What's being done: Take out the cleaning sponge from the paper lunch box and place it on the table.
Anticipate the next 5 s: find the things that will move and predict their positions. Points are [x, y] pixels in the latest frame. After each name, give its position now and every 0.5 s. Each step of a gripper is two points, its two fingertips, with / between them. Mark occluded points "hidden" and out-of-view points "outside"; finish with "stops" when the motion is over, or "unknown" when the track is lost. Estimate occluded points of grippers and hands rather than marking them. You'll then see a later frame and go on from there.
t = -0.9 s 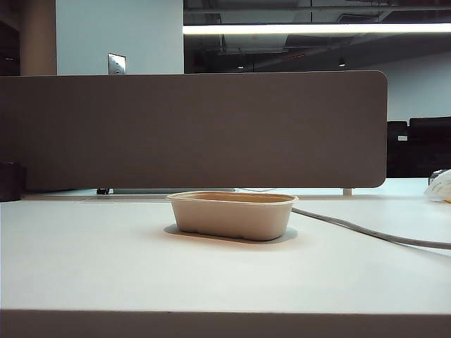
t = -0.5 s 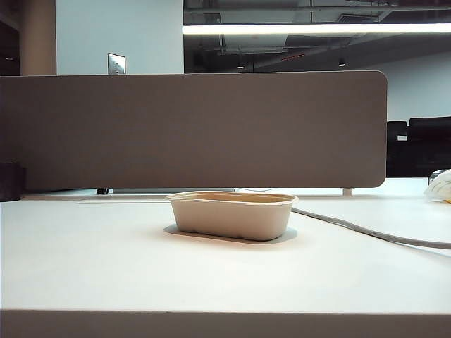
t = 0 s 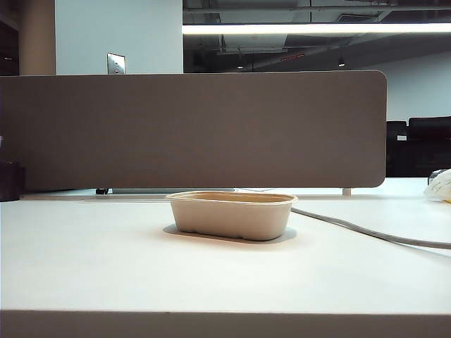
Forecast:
yellow and green sponge: hidden hidden hidden hidden hidden [218, 208] [248, 154] [304, 132] [337, 182] [337, 222] [332, 244]
robot's left gripper: outside [6, 164]/[6, 164] [6, 164]/[6, 164] [6, 163]/[6, 163] [6, 163]/[6, 163] [6, 163]/[6, 163] [6, 163]/[6, 163] [6, 163]/[6, 163] [6, 163]/[6, 163] [6, 163]/[6, 163] outside
robot's right gripper: outside outside [259, 91]/[282, 112] [247, 184]/[268, 185] [227, 207]/[248, 203] [221, 211]/[222, 211] [223, 145]/[224, 145] [314, 92]/[315, 93] [350, 183]/[352, 183] [312, 216]/[345, 217] [334, 67]/[347, 75]

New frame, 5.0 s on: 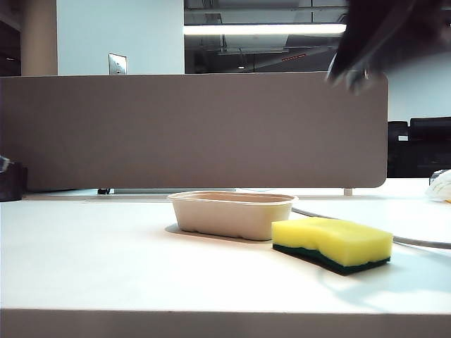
robot's right gripper: [333, 68]/[347, 76] outside outside outside outside outside outside outside outside stops

